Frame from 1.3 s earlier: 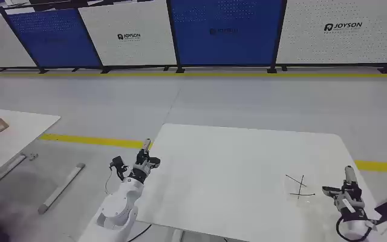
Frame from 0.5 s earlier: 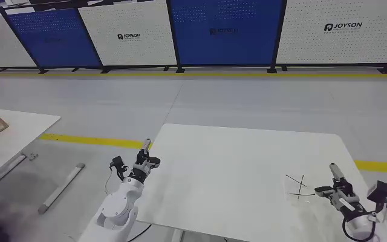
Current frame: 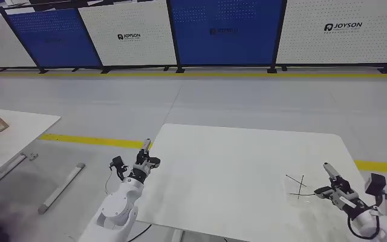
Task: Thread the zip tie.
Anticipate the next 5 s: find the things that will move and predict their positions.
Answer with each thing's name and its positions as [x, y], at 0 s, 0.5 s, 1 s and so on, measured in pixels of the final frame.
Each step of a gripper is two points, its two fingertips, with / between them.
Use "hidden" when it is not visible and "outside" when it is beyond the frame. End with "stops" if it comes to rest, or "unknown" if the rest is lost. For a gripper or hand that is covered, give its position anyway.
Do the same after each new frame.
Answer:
robot's right gripper: [326, 163]/[318, 188] [321, 168]/[320, 191] [322, 167]/[321, 192] [313, 175]/[322, 196] [307, 179]/[319, 200] [308, 186]/[326, 205] [307, 183]/[328, 204] [303, 178]/[328, 200] [300, 180]/[325, 200] [299, 181]/[323, 200] [306, 187]/[325, 203]

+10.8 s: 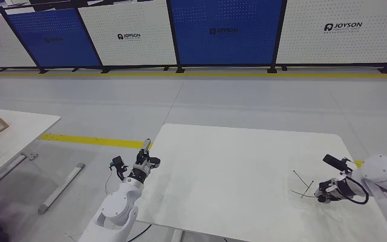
black zip tie: [304, 195] [305, 196] [305, 197] [305, 197] [306, 195] [312, 192] [312, 189] [312, 185] [308, 182] [296, 179] [284, 176]
black zip tie: [301, 179] [301, 180] [302, 180] [301, 187] stops
robot's right gripper: [315, 196]/[316, 196] [315, 197]/[316, 197] [316, 197]/[317, 198] [315, 197]/[318, 199] [318, 196]/[318, 197] [324, 193]/[325, 193] [325, 193]/[325, 193] [323, 184]/[323, 184] [321, 181]/[321, 182] [299, 175]/[299, 174] [297, 175]/[297, 175]

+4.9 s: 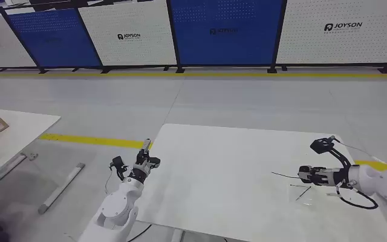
black zip tie: [287, 176] [275, 174] [264, 171] [256, 165] [247, 169] [242, 169] [240, 167] [242, 163] [243, 159] [240, 160] [235, 162]
robot's left gripper: [155, 158]/[148, 138] [178, 163]/[172, 141] [189, 170]/[185, 148] [211, 180]/[209, 156] [217, 182]/[216, 158] stops
robot's right gripper: [298, 175]/[298, 175] [284, 167]/[284, 167] [275, 170]/[276, 170] [264, 163]/[264, 162] [259, 167]/[259, 167] [249, 168]/[250, 168] [250, 168]/[250, 168] [254, 160]/[254, 160] [255, 154]/[256, 154] [248, 159]/[248, 159] [246, 158]/[246, 158]

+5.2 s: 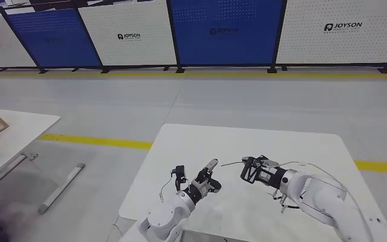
black zip tie: [233, 163] [233, 163] [231, 163] [228, 165] [227, 166] [227, 166] [227, 166] [227, 166] [226, 167] [225, 165] [224, 164]
robot's left gripper: [217, 182]/[216, 158] [226, 194]/[224, 163] [231, 186]/[221, 153] [230, 175]/[218, 142] [228, 177]/[218, 143] [228, 178]/[218, 145] [229, 173]/[223, 153] [230, 168]/[227, 160] [229, 165]/[229, 165] [223, 162]/[223, 162] [222, 162]/[222, 161]
robot's right gripper: [243, 160]/[243, 160] [243, 160]/[243, 160] [243, 160]/[243, 159] [236, 163]/[236, 163] [236, 163]/[236, 163] [236, 163]/[236, 163] [236, 163]/[236, 163] [236, 163]/[236, 163] [236, 163]/[236, 163] [240, 179]/[250, 153] [244, 193]/[261, 158]

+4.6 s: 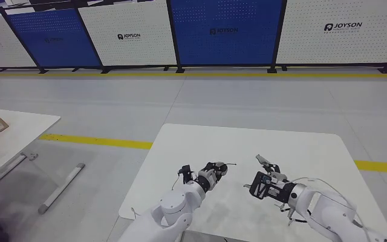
black zip tie: [225, 164] [224, 164] [221, 166] [223, 170] [225, 174] [226, 178] [228, 181] stops
robot's left gripper: [223, 162]/[223, 161] [222, 162]/[222, 161] [218, 162]/[218, 161] [222, 169]/[222, 169] [222, 172]/[222, 172] [224, 176]/[224, 175] [226, 177]/[225, 176] [228, 178]/[228, 178] stops
robot's right gripper: [244, 186]/[258, 156] [244, 193]/[261, 158] [244, 186]/[265, 160] [244, 183]/[263, 161] [240, 187]/[260, 161] [235, 192]/[254, 163] [233, 192]/[251, 165] [232, 193]/[250, 167] [233, 191]/[248, 170] [232, 187]/[240, 176] [236, 182]/[236, 182]

